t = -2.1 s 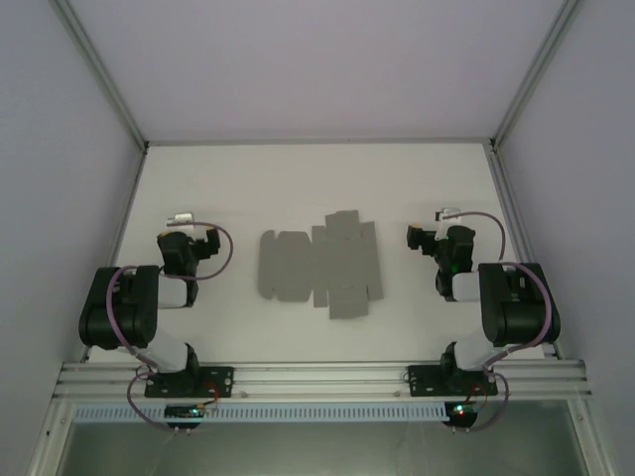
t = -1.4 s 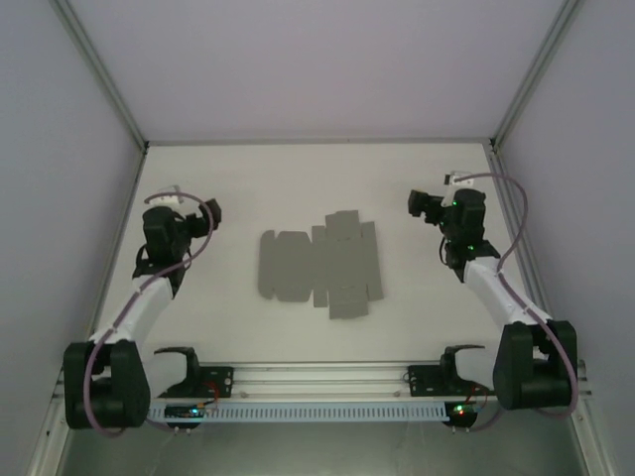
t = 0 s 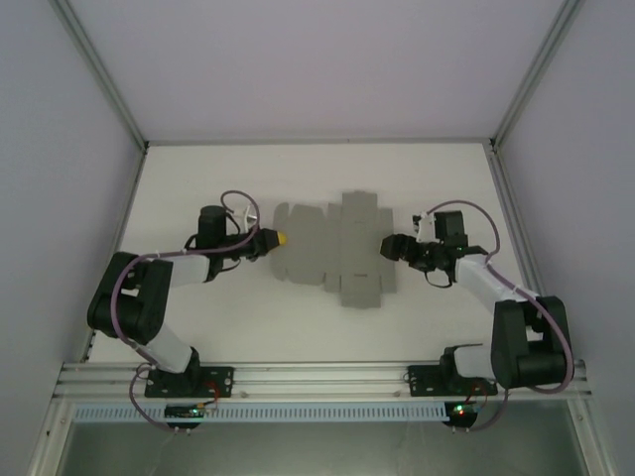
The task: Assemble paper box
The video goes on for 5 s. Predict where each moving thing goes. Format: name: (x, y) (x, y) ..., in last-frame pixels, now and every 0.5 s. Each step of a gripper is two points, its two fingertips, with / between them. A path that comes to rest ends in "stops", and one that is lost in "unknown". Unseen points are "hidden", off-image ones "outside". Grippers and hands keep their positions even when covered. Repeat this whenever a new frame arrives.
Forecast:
grey cardboard box blank: (335, 247) (336, 228) (334, 235) (324, 255) (320, 254) (319, 253) (317, 253) (318, 252) (316, 253) (313, 249) (313, 246)
robot's left gripper: (287, 237)/(287, 237) (282, 220)/(282, 220) (265, 229)/(277, 221) (245, 216)/(269, 207) (287, 183)/(306, 179) (297, 205)/(309, 200) (295, 211)/(315, 203) (285, 204)/(306, 199) (306, 206)/(315, 205) (318, 202)/(321, 201) (274, 215)/(297, 209)
robot's right gripper: (380, 247)/(399, 254) (383, 233)/(392, 235) (382, 234)/(382, 234) (358, 220)/(358, 220) (337, 211)/(337, 211) (340, 212)/(340, 212) stops

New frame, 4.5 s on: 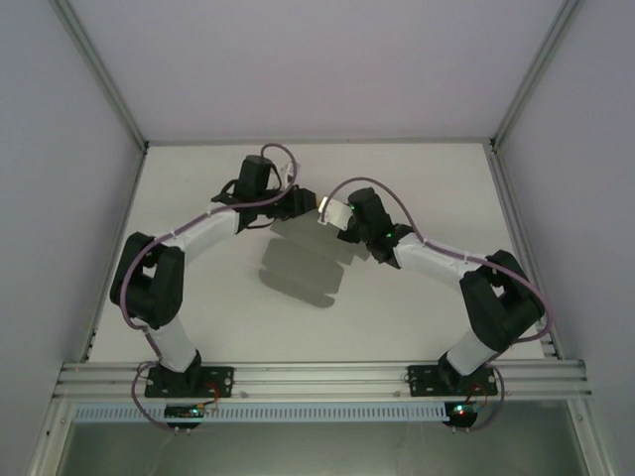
grey cardboard box blank: (313, 249) (313, 246) (313, 246) (311, 243) (311, 240) (311, 240) (315, 241) (324, 243) stops
robot's left gripper: (318, 202)/(321, 201) (279, 215)/(301, 208) (246, 234)/(272, 226) (275, 231)/(290, 227) (290, 223)/(290, 222) (291, 222)/(291, 222) (285, 229)/(294, 225) (234, 214)/(259, 206) (238, 217)/(259, 209) (276, 230)/(288, 229) (292, 233)/(301, 235)
robot's right gripper: (339, 210)/(339, 210) (343, 211)/(343, 211) (347, 212)/(347, 212) (343, 212)/(343, 212) (342, 213)/(342, 213) (349, 214)/(351, 210) (355, 210)/(355, 210) (336, 208)/(336, 208) (332, 207)/(332, 207) (339, 209)/(339, 209) (338, 212)/(338, 212)

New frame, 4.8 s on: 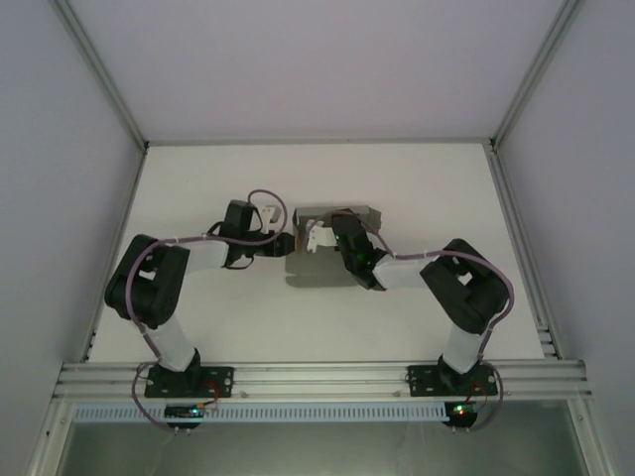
grey cardboard box blank: (328, 245) (323, 245) (322, 244) (320, 243) (320, 246) (317, 246) (313, 247) (312, 248) stops
robot's left gripper: (286, 240)/(298, 241) (297, 226)/(303, 228) (298, 217)/(299, 218) (298, 220)/(298, 220) (291, 223)/(297, 226) (298, 215)/(298, 215) (288, 215)/(289, 215) (270, 223)/(291, 224) (282, 226)/(292, 228) (290, 222)/(291, 223) (292, 222)/(293, 222)
robot's right gripper: (339, 211)/(339, 211) (337, 215)/(337, 215) (335, 218)/(335, 218) (345, 219)/(346, 213) (352, 215)/(352, 215) (351, 217)/(351, 216) (342, 219)/(342, 218) (343, 220)/(344, 219) (345, 220)/(345, 220) (337, 231)/(343, 215) (325, 207)/(352, 183)

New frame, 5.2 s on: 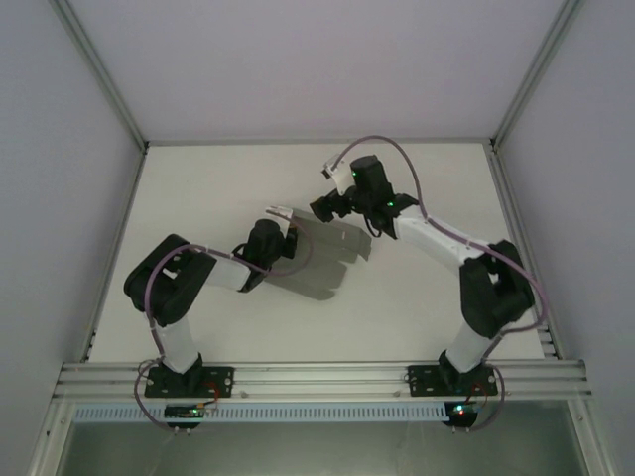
grey cardboard box blank: (313, 253) (313, 253) (312, 249) (306, 236) (306, 228) (309, 228) (311, 230) stops
robot's left gripper: (293, 224)/(294, 224) (292, 225)/(294, 226) (294, 218)/(296, 219) (273, 208)/(275, 208) (273, 211)/(274, 211) (274, 215)/(275, 215) (280, 213)/(281, 213) (282, 215)/(283, 215) stops
robot's right gripper: (314, 200)/(341, 180) (304, 215)/(328, 194) (308, 211)/(333, 190) (342, 191)/(376, 176) (330, 209)/(360, 195) (328, 203)/(361, 195) (364, 230)/(397, 225) (354, 217)/(386, 213) (330, 226)/(360, 216) (358, 218)/(391, 208) (375, 213)/(393, 206)

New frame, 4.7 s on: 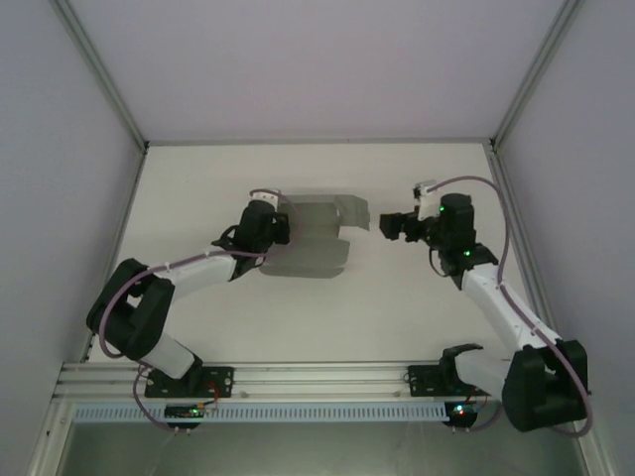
grey cardboard box blank: (311, 234) (309, 236) (308, 238) (315, 235) (323, 231) (324, 229) (324, 228) (320, 228) (305, 232) (291, 272) (301, 276)
robot's left gripper: (283, 213)/(284, 213) (287, 216)/(288, 216) (288, 216)/(289, 216) (288, 217)/(290, 217) (293, 213)/(294, 213) (295, 215)/(296, 215) (292, 211)/(293, 210) (292, 212)/(293, 212) (287, 206)/(289, 206) (294, 238)/(295, 239) (304, 259)/(305, 260)
robot's right gripper: (382, 214)/(413, 207) (358, 219)/(370, 208) (340, 239)/(348, 228) (337, 218)/(342, 217) (346, 208)/(347, 208) (344, 208)/(354, 208) (350, 205)/(351, 205) (347, 206)/(351, 206) (324, 205)/(356, 194) (401, 217)/(436, 222) (406, 231)/(440, 239)

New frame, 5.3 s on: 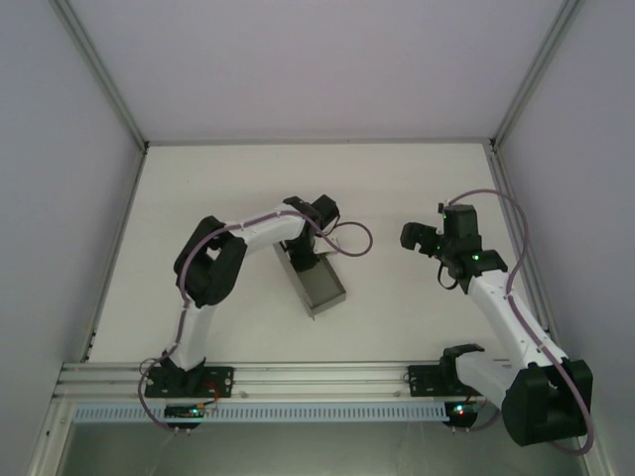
grey cardboard box blank: (310, 273) (315, 266) (319, 266) (321, 272) (321, 270) (324, 260) (327, 250) (329, 241) (337, 235) (340, 232) (340, 229)
robot's left gripper: (304, 258)/(306, 264) (310, 250)/(310, 251) (319, 223)/(325, 250) (329, 197)/(339, 233) (241, 158)/(281, 174) (195, 222)/(234, 219) (210, 227)/(246, 222) (284, 248)/(296, 245) (304, 241)/(309, 239) (309, 243)/(313, 243) (310, 239)/(311, 239)
robot's right gripper: (409, 230)/(443, 239) (410, 233)/(443, 242) (411, 237)/(443, 246) (404, 226)/(437, 230) (330, 256)/(343, 234) (330, 249)/(332, 246) (351, 255)/(355, 254) (351, 258)/(354, 258) (353, 257)/(356, 257) stops

